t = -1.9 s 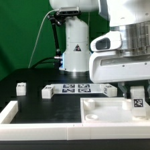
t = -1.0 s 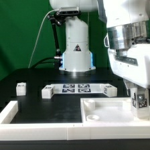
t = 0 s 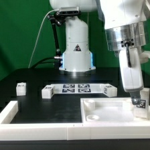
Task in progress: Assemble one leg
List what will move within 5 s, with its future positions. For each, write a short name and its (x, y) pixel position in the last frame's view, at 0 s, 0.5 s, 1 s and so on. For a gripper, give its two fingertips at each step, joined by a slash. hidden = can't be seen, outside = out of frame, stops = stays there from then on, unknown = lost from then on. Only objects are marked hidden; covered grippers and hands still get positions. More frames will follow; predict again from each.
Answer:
gripper: (136, 95)/(137, 102) (131, 94)/(148, 101) (127, 95)/outside (128, 96)/outside (133, 97)/(146, 98) (135, 97)/(144, 99) (140, 96)/(143, 100) (143, 97)/(140, 100) (143, 95)/(139, 102) (135, 93)/(146, 101) (127, 95)/outside

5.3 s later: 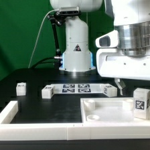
gripper: (128, 96)/outside (131, 96)/outside (135, 96)/(147, 97) (138, 96)/(146, 99) (142, 96)/(143, 100) (146, 96)/(144, 100) (145, 95)/(143, 101) (135, 93)/(145, 102) (129, 94)/outside (126, 96)/outside (131, 97)/(148, 99)

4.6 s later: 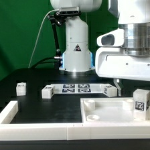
gripper: (126, 96)/outside (133, 97)/(146, 98) (134, 97)/(145, 99) (135, 96)/(141, 99) (140, 95)/(137, 99) (140, 95)/(137, 99) (137, 93)/(139, 102) (130, 93)/(146, 100) (128, 92)/outside (125, 96)/outside (130, 97)/(148, 98)

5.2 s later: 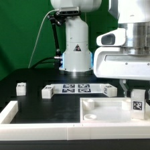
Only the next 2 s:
gripper: (132, 97)/(145, 98) (132, 97)/(143, 100) (135, 96)/(140, 100) (138, 96)/(137, 100) (136, 96)/(134, 100)

